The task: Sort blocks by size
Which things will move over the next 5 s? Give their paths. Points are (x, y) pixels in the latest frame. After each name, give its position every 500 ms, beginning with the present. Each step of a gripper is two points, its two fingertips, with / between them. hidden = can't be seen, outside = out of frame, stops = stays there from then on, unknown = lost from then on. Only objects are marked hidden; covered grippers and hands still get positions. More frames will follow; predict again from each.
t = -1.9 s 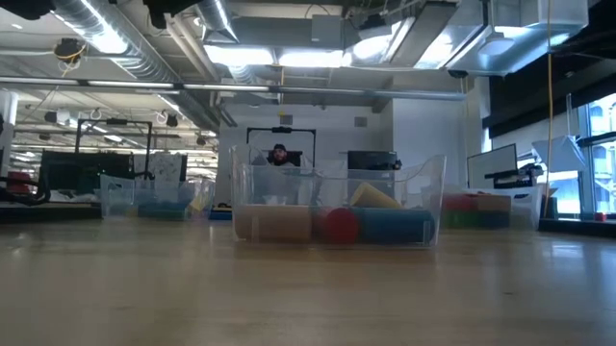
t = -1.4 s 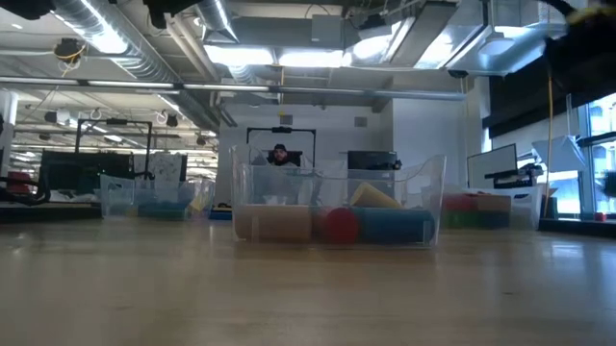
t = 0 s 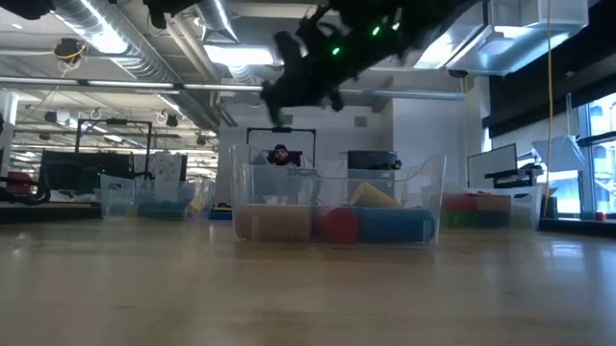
green flat block: (275, 114) (239, 144) (202, 173) (170, 197) (154, 202) (137, 207) (131, 209) stops
robot's right gripper: (270, 102)/(275, 106) (224, 119)/(229, 123) (191, 124)/(197, 128) (187, 135)/(203, 143) (211, 100)/(227, 106) (280, 39)/(291, 47) outside outside outside outside outside

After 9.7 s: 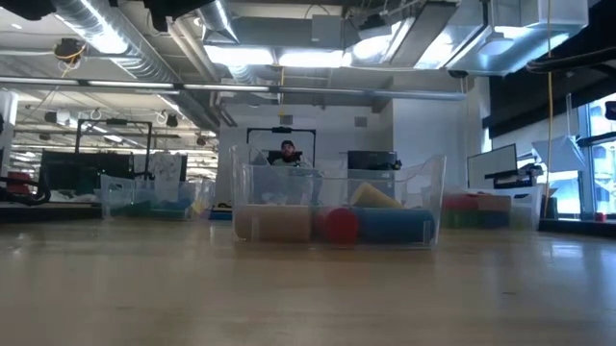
blue flat block: hidden hidden hidden hidden hidden hidden hidden hidden (569, 135) (422, 116) (325, 124)
robot's right gripper: outside outside outside outside outside outside outside outside (583, 133)/(586, 132) (405, 127)/(411, 124) (293, 119)/(300, 120)

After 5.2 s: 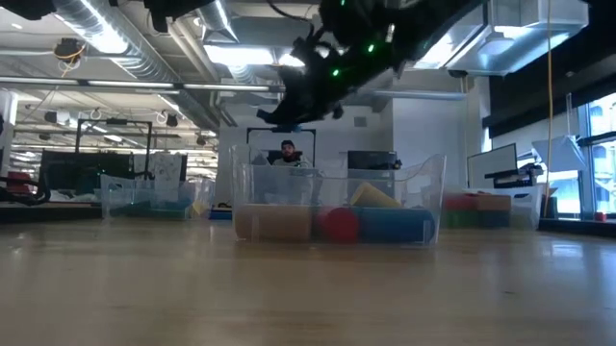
blue flat block: (286, 128) (245, 133) (204, 137) (148, 201) stops
robot's right gripper: (272, 122)/(279, 124) (230, 118)/(238, 121) (192, 122)/(200, 126) (187, 131)/(203, 137) (204, 94)/(220, 100) (258, 37)/(270, 46) outside/(352, 16) outside/(507, 10) outside outside outside

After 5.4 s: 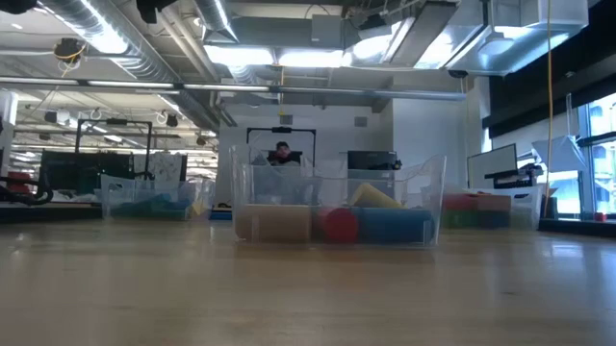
robot's left gripper: outside outside outside outside outside outside outside stops
robot's right gripper: outside outside outside outside outside outside outside outside outside outside (592, 119)/(587, 120)

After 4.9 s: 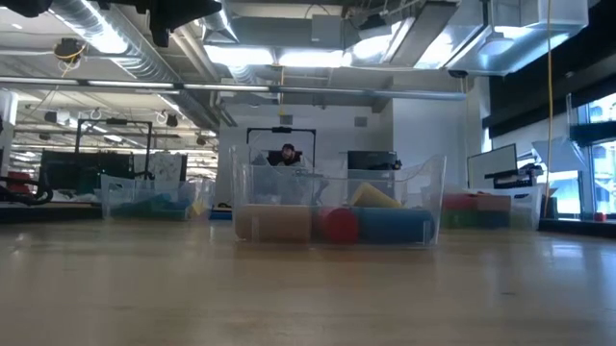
blue flat block: (599, 132) (464, 108) (357, 98) (286, 109) (228, 130) (204, 161) (179, 192) (169, 205) stops
robot's left gripper: (221, 3)/outside (220, 33)/(221, 14) (216, 64)/(219, 53) (217, 69)/(221, 63) (208, 38)/(217, 28) (207, 40)/(216, 31) (204, 53)/(214, 47) (201, 75)/(212, 70) (222, 124)/(230, 125) (236, 177)/(236, 177) (238, 196)/(238, 196)
robot's right gripper: outside/(614, 133) (480, 101)/(479, 103) (336, 89)/(339, 92) (289, 111)/(293, 114) (213, 125)/(219, 127) (187, 137)/(196, 139) (200, 125)/(212, 125) (279, 95)/(285, 97) (325, 112)/(330, 113) (339, 120)/(343, 120) (335, 118)/(339, 119)

